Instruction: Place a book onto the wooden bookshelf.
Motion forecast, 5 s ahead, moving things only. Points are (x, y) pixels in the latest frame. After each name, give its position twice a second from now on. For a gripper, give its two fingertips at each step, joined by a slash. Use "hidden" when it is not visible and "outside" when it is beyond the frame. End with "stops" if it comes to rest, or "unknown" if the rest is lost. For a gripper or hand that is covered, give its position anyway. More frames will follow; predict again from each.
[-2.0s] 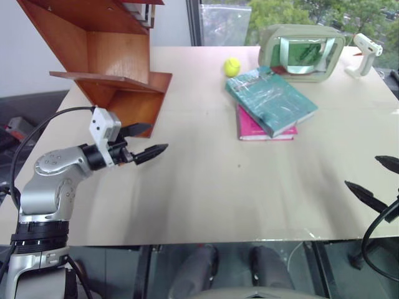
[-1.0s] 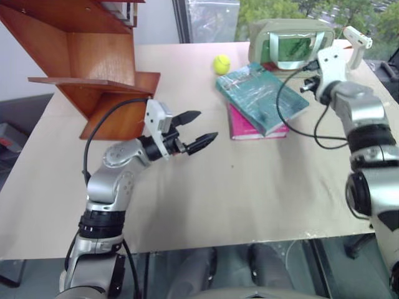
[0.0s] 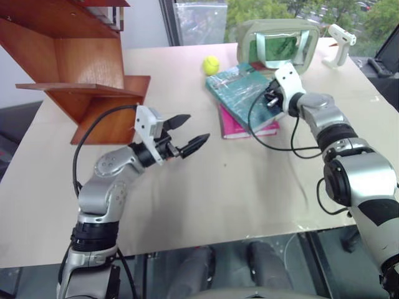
teal plastic-wrapped book: (249, 98) (249, 98) (249, 98) (249, 98) (244, 98) (235, 97) (237, 97) (243, 98) (250, 96) (250, 98) (242, 110)
left gripper: (191, 115)/(210, 134) (190, 117)/(209, 134) (186, 118)/(205, 135) (183, 119)/(202, 136) (179, 119)/(199, 137) (173, 117)/(193, 137) (179, 117)/(198, 131) (204, 120)/(214, 105) (224, 124)/(234, 109) (231, 126)/(239, 115) (230, 139)/(236, 127)
right gripper: (265, 95)/(271, 87) (285, 91)/(291, 83) (284, 99)/(289, 92) (285, 105)/(289, 96) (281, 109)/(285, 101) (270, 109)/(275, 102) (279, 95)/(283, 88) (254, 132)/(270, 108) (264, 158)/(288, 128) (277, 156)/(306, 129) (274, 156)/(302, 127)

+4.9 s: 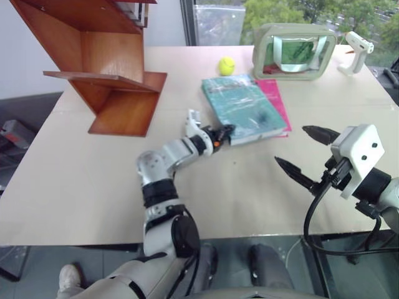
teal plastic-wrapped book: (243, 108) (239, 116) (239, 110) (238, 108) (237, 108) (239, 109) (242, 110) (239, 107) (240, 75) (194, 37) (121, 55)
left gripper: (229, 137)/(235, 127) (233, 146)/(242, 128) (240, 138)/(250, 121) (244, 137)/(254, 121) (231, 136)/(239, 118) (219, 137)/(223, 119) (236, 129)/(240, 110) (237, 123)/(236, 108) (237, 98)/(239, 88) (165, 49)/(169, 54) (132, 57)/(136, 66)
right gripper: (274, 156)/(302, 128) (272, 154)/(299, 126) (272, 154)/(298, 125) (271, 154)/(298, 125) (269, 155)/(296, 125) (268, 158)/(292, 126) (271, 157)/(296, 125) (271, 155)/(296, 122) (275, 147)/(302, 116) (302, 135)/(331, 106) (284, 119)/(311, 81)

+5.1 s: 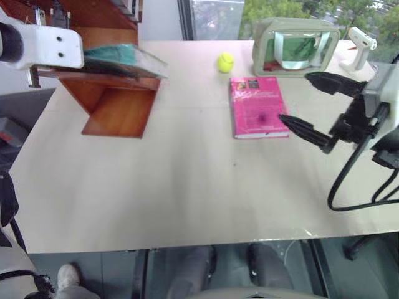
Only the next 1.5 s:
teal plastic-wrapped book: (106, 61) (89, 71) (86, 71) (90, 68)
left gripper: (128, 61)/(132, 71) (73, 68)/(79, 84) (103, 91)/(112, 106) (175, 119)/(179, 121)
right gripper: (278, 116)/(304, 76) (258, 127)/(277, 87) (263, 131)/(279, 95) (266, 143)/(283, 110)

